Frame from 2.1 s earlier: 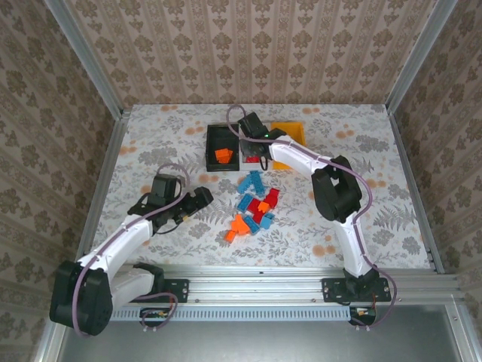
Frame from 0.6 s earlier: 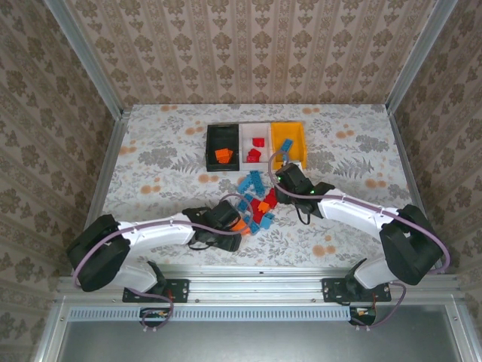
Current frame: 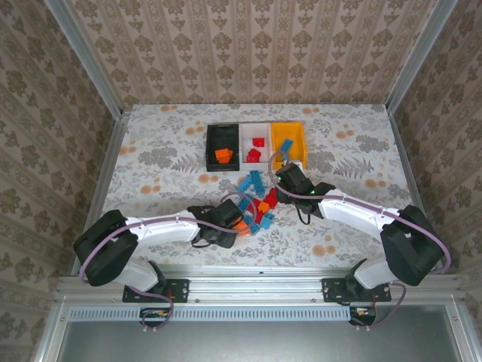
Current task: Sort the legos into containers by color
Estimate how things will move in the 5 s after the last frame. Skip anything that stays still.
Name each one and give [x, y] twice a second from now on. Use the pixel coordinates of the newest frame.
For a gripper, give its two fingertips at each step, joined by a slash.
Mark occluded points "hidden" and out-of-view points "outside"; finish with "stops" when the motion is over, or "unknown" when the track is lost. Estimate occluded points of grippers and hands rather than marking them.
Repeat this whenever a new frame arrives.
small orange brick: hidden hidden [223, 179] [226, 181] hidden hidden hidden hidden hidden hidden [228, 141]
robot's left gripper: [219, 234]/[230, 238] [220, 220]/[230, 224] [217, 162]/[228, 163] [212, 163]/[230, 163] [219, 179]/[236, 180] [222, 182]/[232, 183] [223, 182]/[231, 182] [222, 147]/[230, 147] [216, 146]/[233, 148] [202, 150]/[226, 148] [193, 208]/[216, 203]
robot's right gripper: [281, 189]/[293, 187] [282, 189]/[294, 188] [286, 192]/[298, 191] [293, 193]/[305, 192] [291, 195]/[303, 194] [293, 197]/[305, 197] [293, 196]/[305, 196] [294, 197]/[305, 196] [292, 198]/[306, 198] [269, 210]/[285, 208] [260, 218]/[278, 216]

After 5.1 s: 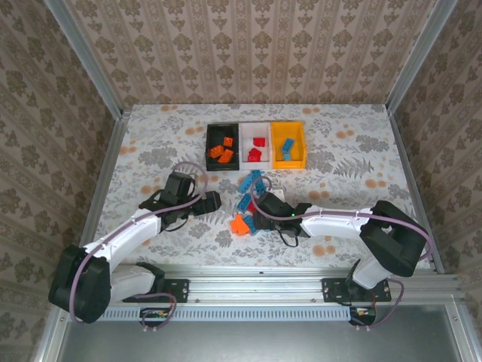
robot's left gripper: [194, 206]/[217, 201] [197, 205]/[219, 200] [197, 205]/[219, 200] [197, 203]/[219, 199] [196, 203]/[219, 199] [186, 200]/[208, 192] [184, 213]/[203, 201] [185, 211]/[203, 200] [194, 219]/[213, 208] [199, 218]/[218, 208] [198, 217]/[218, 207]
robot's right gripper: [259, 218]/[276, 216] [257, 218]/[272, 216] [265, 219]/[279, 218] [264, 219]/[282, 217] [268, 222]/[278, 221] [283, 185]/[294, 184] [283, 145]/[293, 145] [279, 137]/[293, 136] [253, 204]/[263, 200] [253, 237]/[266, 229] [251, 231]/[261, 224]

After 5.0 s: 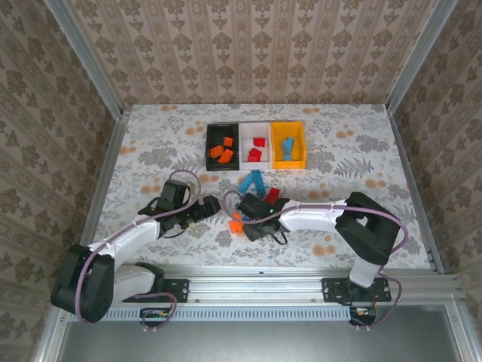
long blue brick: [249, 223] hidden hidden hidden [281, 145] stops
large orange brick: [240, 222] [240, 222] [240, 222] [240, 222] [240, 222] [240, 222] [241, 222] [242, 223] [249, 230] [252, 235] [251, 234]
robot's left gripper: [198, 217]/[218, 207] [198, 216]/[217, 206] [207, 215]/[226, 205] [208, 212]/[228, 203] [213, 214]/[234, 207] [230, 220]/[252, 221] [232, 208]/[254, 210] [235, 211]/[255, 214] [245, 219]/[266, 224] [246, 224]/[264, 229] [251, 230]/[258, 232]
robot's right gripper: [251, 231]/[261, 224] [259, 232]/[267, 227] [284, 184]/[293, 182] [287, 141]/[296, 141] [286, 143]/[302, 141] [297, 194]/[313, 193] [298, 191]/[314, 191] [298, 193]/[314, 193] stops

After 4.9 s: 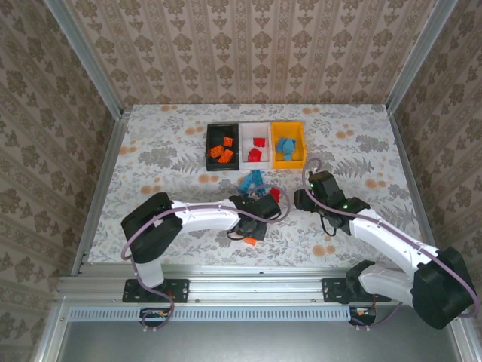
large orange brick: [251, 237] [254, 222] [227, 142] [229, 149] hidden [229, 149] stops
small orange brick: hidden [230, 224] [230, 224] [230, 224] [230, 224] hidden hidden hidden hidden hidden [217, 140]
robot's left gripper: [249, 229]/[258, 232] [253, 208]/[259, 210] [225, 133]/[231, 134] [217, 135]/[238, 138] [218, 212]/[237, 215] [227, 224]/[238, 225] [229, 197]/[234, 198] [223, 132]/[227, 131] [218, 133]/[229, 134] [199, 152]/[218, 149] [196, 196]/[215, 192]
robot's right gripper: [300, 196]/[316, 196] [301, 194]/[317, 194] [299, 194]/[315, 195] [298, 195]/[314, 196] [290, 199]/[306, 199] [288, 200]/[304, 200] [288, 199]/[303, 199] [288, 199]/[303, 199] [289, 201]/[304, 200] [271, 206]/[290, 207] [260, 204]/[276, 209]

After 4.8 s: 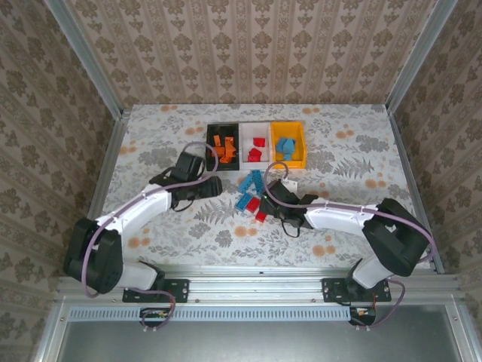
robot's left gripper: [198, 189]/[217, 186] [197, 198]/[216, 194] [196, 198]/[215, 195] [196, 200]/[214, 197] [195, 202]/[214, 198] [191, 201]/[211, 196] [177, 212]/[195, 198] [178, 214]/[195, 200] [187, 215]/[204, 203] [208, 221]/[228, 213] [208, 218]/[228, 211]
robot's right gripper: [266, 203]/[284, 207] [260, 202]/[274, 207] [264, 201]/[273, 204] [264, 201]/[275, 204] [266, 202]/[274, 205] [266, 203]/[274, 205] [226, 168]/[234, 167] [215, 149]/[229, 147] [241, 168]/[257, 165] [264, 202]/[284, 203] [269, 196]/[284, 198]

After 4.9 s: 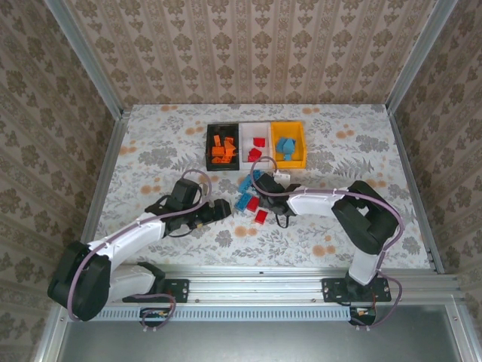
small red brick: hidden hidden hidden [277, 186] [277, 186] hidden hidden hidden hidden hidden [261, 149]
robot's left gripper: [208, 219]/[228, 211] [209, 214]/[229, 207] [191, 208]/[210, 197] [188, 209]/[206, 196] [194, 206]/[212, 195] [214, 213]/[234, 205] [213, 210]/[233, 203] [198, 220]/[218, 209] [193, 219]/[212, 209] [200, 223]/[220, 213] [208, 221]/[229, 213]
robot's right gripper: [268, 197]/[284, 200] [273, 194]/[283, 196] [264, 173]/[275, 173] [248, 145]/[261, 145] [261, 159]/[277, 159] [272, 183]/[288, 184] [281, 186]/[289, 187] [263, 158]/[272, 159] [250, 145]/[264, 144] [251, 203]/[268, 197] [253, 221]/[272, 217]

